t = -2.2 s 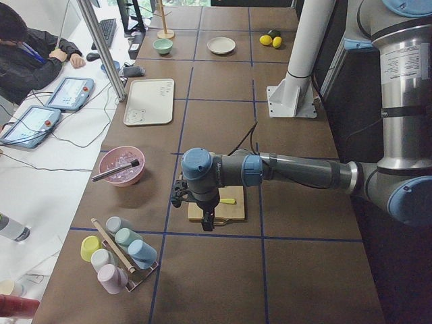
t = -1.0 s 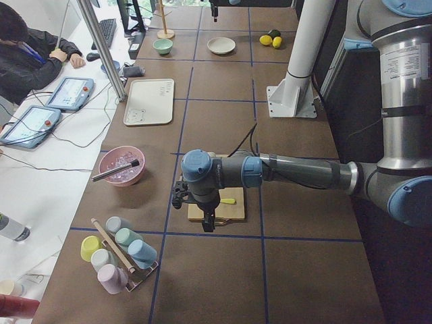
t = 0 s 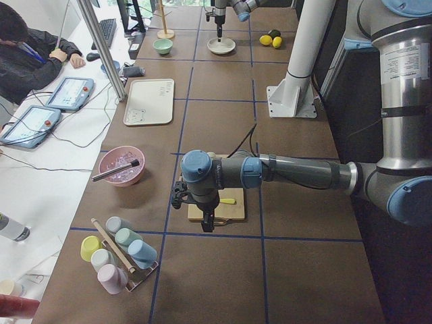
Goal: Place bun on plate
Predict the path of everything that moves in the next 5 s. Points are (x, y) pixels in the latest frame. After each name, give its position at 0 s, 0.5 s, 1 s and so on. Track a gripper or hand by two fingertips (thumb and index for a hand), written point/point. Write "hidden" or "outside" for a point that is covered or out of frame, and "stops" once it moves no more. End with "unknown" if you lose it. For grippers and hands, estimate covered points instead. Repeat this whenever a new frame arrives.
round cream plate: (221, 45) (220, 47) (219, 49) (218, 65) (217, 82) (216, 98) stops
robot's left gripper: (212, 229)/(215, 205) (212, 229)/(215, 205) (212, 229)/(215, 205) (212, 229)/(215, 205) (213, 229)/(215, 206) (213, 229)/(215, 206) (213, 229)/(216, 206) (212, 228)/(215, 205) (210, 226)/(214, 203) (196, 214)/(202, 192) (182, 202)/(192, 181)
robot's right gripper: (220, 43)/(219, 37) (220, 42)/(219, 41) (217, 41)/(217, 41) (209, 51)/(209, 51) (212, 75)/(212, 75) (220, 89)/(220, 88) (219, 89)/(221, 85) (208, 66)/(209, 58) (203, 34)/(200, 26) (215, 7)/(210, 0) (227, 2)/outside

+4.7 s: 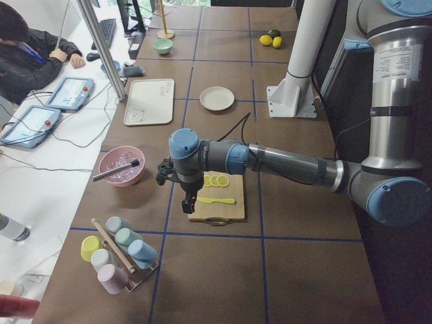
small white bun: hidden (210, 158) (210, 158) (210, 158) (210, 158) (209, 158) (207, 143) (209, 126) (213, 110) (216, 96) (218, 99)
robot's left gripper: (189, 209)/(197, 187) (181, 194)/(191, 174) (195, 170)/(200, 151) (204, 163)/(205, 147) (210, 163)/(210, 149) (212, 164)/(211, 155) (211, 151)/(211, 149) (213, 122)/(213, 121) (217, 102)/(217, 101) (217, 99)/(216, 97) (219, 102)/(215, 93)

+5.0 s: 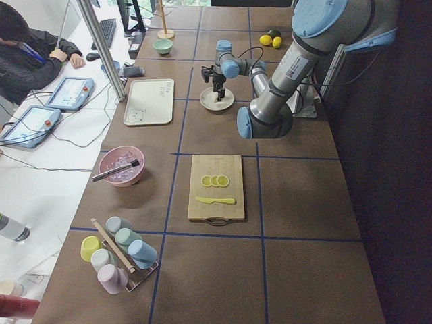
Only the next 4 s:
human hand on the right: (72, 65)/(76, 67) (72, 65)/(76, 67) (72, 65)/(76, 67) (72, 65)/(76, 67) (64, 59)/(66, 62) (52, 50)/(50, 54) (43, 41)/(37, 45) (43, 33)/(38, 32) (43, 27)/(38, 22)
robot's left gripper: (219, 102)/(215, 93) (219, 100)/(215, 91) (218, 102)/(215, 92) (209, 128)/(211, 115) (193, 177)/(201, 161) (198, 234)/(204, 210) (206, 251)/(210, 226) (207, 253)/(211, 228) (208, 254)/(212, 229)

